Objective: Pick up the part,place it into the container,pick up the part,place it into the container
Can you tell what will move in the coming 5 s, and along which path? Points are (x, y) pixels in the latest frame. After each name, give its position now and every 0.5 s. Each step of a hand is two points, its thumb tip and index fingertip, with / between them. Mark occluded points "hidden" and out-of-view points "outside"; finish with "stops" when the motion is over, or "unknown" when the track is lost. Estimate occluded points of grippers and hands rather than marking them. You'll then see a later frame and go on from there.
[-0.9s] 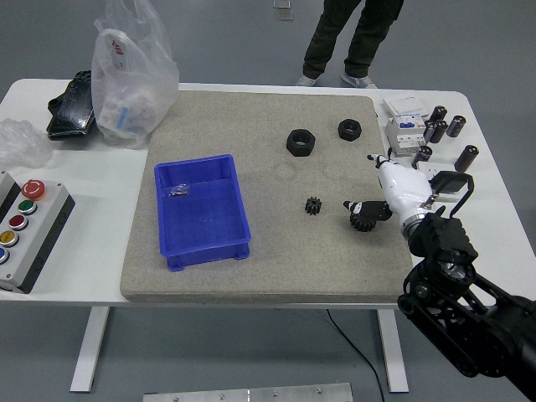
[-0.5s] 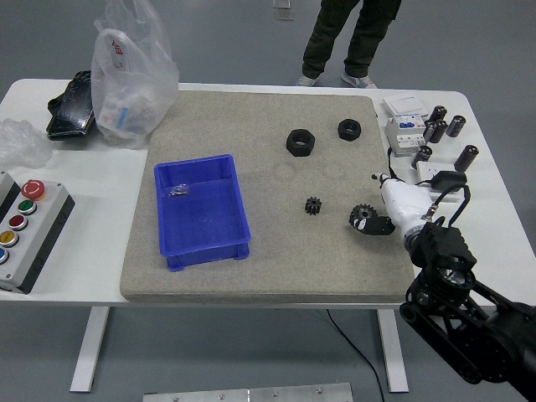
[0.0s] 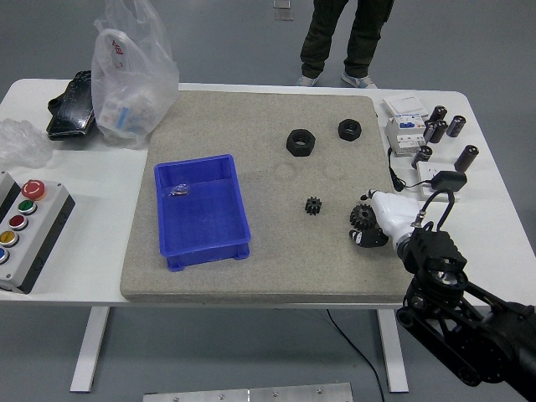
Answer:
large black gear: (363, 218) (363, 210) (337, 181) (239, 162) (193, 199) (200, 201) (170, 240) (172, 246) stops
blue plastic bin: (202, 211) (202, 211) (202, 211) (202, 211) (202, 211) (202, 211) (192, 214) (188, 216) stops
white and black robot hand: (352, 232)/(362, 199) (354, 220)/(363, 195) (329, 194)/(337, 166) (234, 182)/(231, 147) (190, 217)/(183, 183) (199, 219)/(190, 185) (204, 220)/(188, 182) (236, 198)/(222, 145) (294, 210)/(290, 161) (306, 223)/(306, 181) (311, 214)/(312, 195)

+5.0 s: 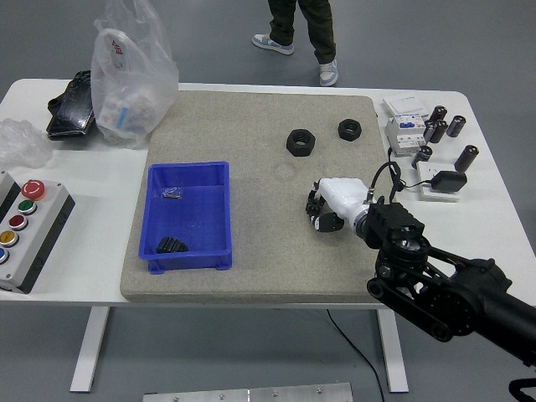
small black gear: (314, 205) (314, 200) (270, 181) (212, 195) (191, 204) (189, 227) (180, 229) stops
white and black robot hand: (311, 214)/(312, 195) (309, 208)/(311, 191) (266, 189)/(264, 172) (209, 204)/(204, 187) (187, 212)/(181, 196) (194, 217)/(176, 187) (215, 176)/(201, 134) (291, 118)/(294, 81) (353, 106)/(358, 84) (405, 96)/(391, 91) (433, 100)/(392, 101)

